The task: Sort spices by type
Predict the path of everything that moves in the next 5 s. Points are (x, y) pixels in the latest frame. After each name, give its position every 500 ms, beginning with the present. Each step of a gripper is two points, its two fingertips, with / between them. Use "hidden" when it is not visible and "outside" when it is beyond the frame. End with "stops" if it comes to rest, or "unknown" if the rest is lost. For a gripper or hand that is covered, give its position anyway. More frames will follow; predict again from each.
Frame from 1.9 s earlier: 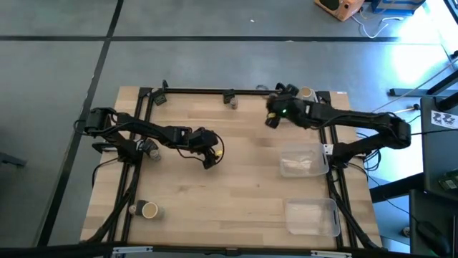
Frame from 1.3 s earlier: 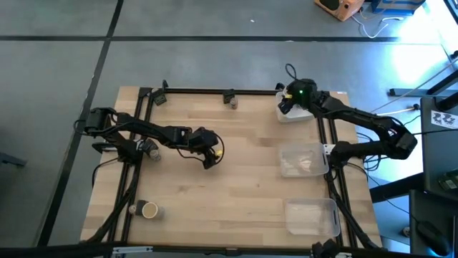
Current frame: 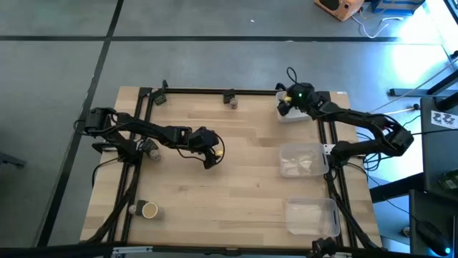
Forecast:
small black spice box: (149, 147) (149, 147) (149, 147) (149, 147) (149, 147) (149, 147) (149, 147) (149, 147) (159, 145) hidden hidden
robot's left gripper: (216, 144)/(220, 157) (226, 138)/(230, 152) (222, 129)/(225, 144) (174, 126)/(183, 138) (160, 123)/(171, 135) (147, 131)/(157, 142) (144, 137)/(154, 148) (147, 142)/(153, 149) (157, 140)/(160, 145) (190, 136)/(193, 141) (215, 153)/(216, 159)
robot's right gripper: (280, 99)/(294, 90) (267, 106)/(276, 92) (254, 127)/(259, 111) (246, 130)/(251, 114) (243, 132)/(248, 116) (243, 132)/(247, 116) (242, 131)/(247, 116) (242, 131)/(247, 115) (244, 133)/(249, 117) (256, 146)/(259, 128) (261, 155)/(263, 137)

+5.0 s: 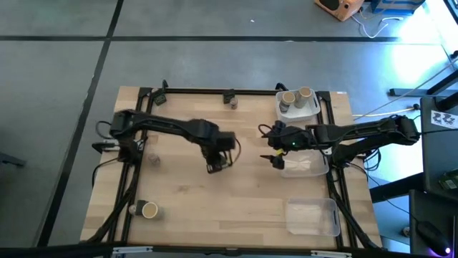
small black spice box: hidden (223, 168) (223, 168) (224, 168) (224, 168) (224, 168) (226, 166) (231, 163) hidden hidden hidden
robot's left gripper: (215, 153)/(216, 159) (221, 162)/(221, 167) (225, 158)/(225, 169) (211, 151)/(212, 163) (212, 169)/(214, 180) (207, 178)/(208, 190) stops
robot's right gripper: (261, 155)/(263, 137) (266, 152)/(269, 134) (265, 151)/(269, 133) (252, 159)/(254, 141) (234, 174)/(232, 156) (221, 174)/(221, 157) (221, 169)/(222, 161) (226, 166)/(226, 160) (262, 148)/(265, 142) (288, 147)/(293, 143) (286, 152)/(291, 149)

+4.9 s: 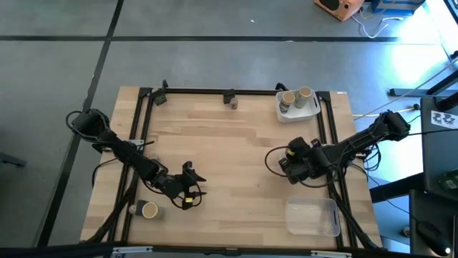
small black spice box: (228, 97) (228, 97) (228, 97) (228, 97) (228, 97) (228, 97) (228, 97) (228, 97) (228, 97) (229, 104) (230, 116)
robot's left gripper: (206, 182)/(207, 193) (206, 181)/(207, 193) (206, 181)/(207, 193) (210, 175)/(211, 186) (215, 140)/(219, 150) (215, 112)/(221, 121) (222, 95)/(226, 102) (225, 90)/(229, 98) (225, 93)/(228, 100) (226, 95)/(227, 99) (225, 101)/(227, 106)
robot's right gripper: (288, 151)/(293, 148) (282, 152)/(288, 149) (282, 155)/(292, 148) (260, 158)/(266, 145) (246, 149)/(249, 136) (248, 140)/(250, 127) (249, 134)/(251, 121) stops

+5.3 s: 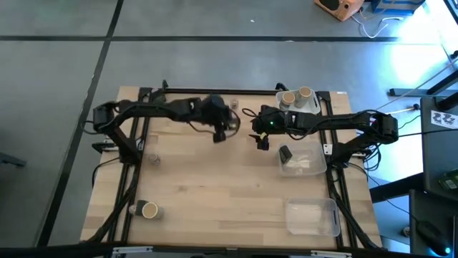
small black spice box: (231, 123) (236, 146) (239, 161) (239, 164) (238, 164) (247, 161) (255, 158) (283, 149) (298, 143) (296, 147) (292, 149)
robot's left gripper: (230, 121)/(231, 126) (233, 144)/(233, 149) (236, 159)/(237, 165) (232, 161)/(233, 171) (227, 165)/(228, 176) stops
robot's right gripper: (249, 135)/(251, 122) (249, 151)/(249, 139) (247, 162)/(246, 149) (241, 168)/(240, 155) (238, 169)/(237, 157) (239, 168)/(239, 162) (257, 161)/(257, 154) (286, 150)/(288, 144) (301, 143)/(305, 138) (296, 149)/(300, 145) (291, 152)/(295, 148)

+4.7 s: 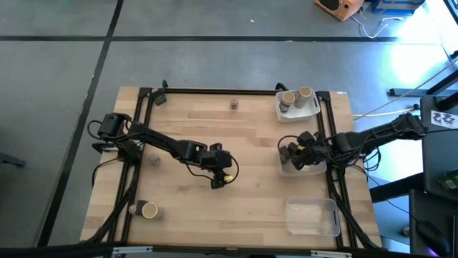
robot's left gripper: (228, 164)/(229, 175) (228, 164)/(229, 175) (229, 164)/(229, 175) (229, 164)/(229, 175) (229, 164)/(229, 175) (229, 164)/(230, 175) (230, 164)/(230, 175) (230, 164)/(231, 175) (219, 138)/(221, 149) (191, 105)/(197, 114) (162, 91)/(170, 98)
robot's right gripper: (293, 152)/(297, 147) (290, 152)/(294, 148) (288, 152)/(293, 148) (288, 152)/(295, 145) (299, 149)/(307, 142) (294, 154)/(300, 148) (293, 154)/(299, 147) (271, 156)/(273, 147) (258, 152)/(260, 142) (256, 140)/(258, 130) (255, 134)/(256, 125)

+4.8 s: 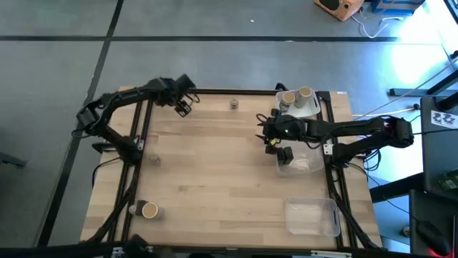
small black spice box: (159, 98) (159, 98) (159, 98) (159, 98) (162, 102) hidden hidden hidden hidden (222, 169) (222, 169)
robot's left gripper: (172, 96)/(179, 104) (154, 90)/(162, 96) (155, 88)/(162, 96) (152, 90)/(159, 98) (160, 99)/(166, 105) (172, 105)/(174, 109) (192, 121)/(193, 126) (206, 149)/(207, 154) (220, 165)/(221, 170) (224, 164)/(226, 172) (212, 163)/(212, 173)
robot's right gripper: (256, 135)/(258, 125) (253, 136)/(254, 127) (252, 137)/(253, 129) (252, 137)/(253, 129) (252, 137)/(253, 129) (252, 138)/(253, 129) (251, 141)/(252, 133) (247, 151)/(247, 142) (246, 158)/(246, 149) stops

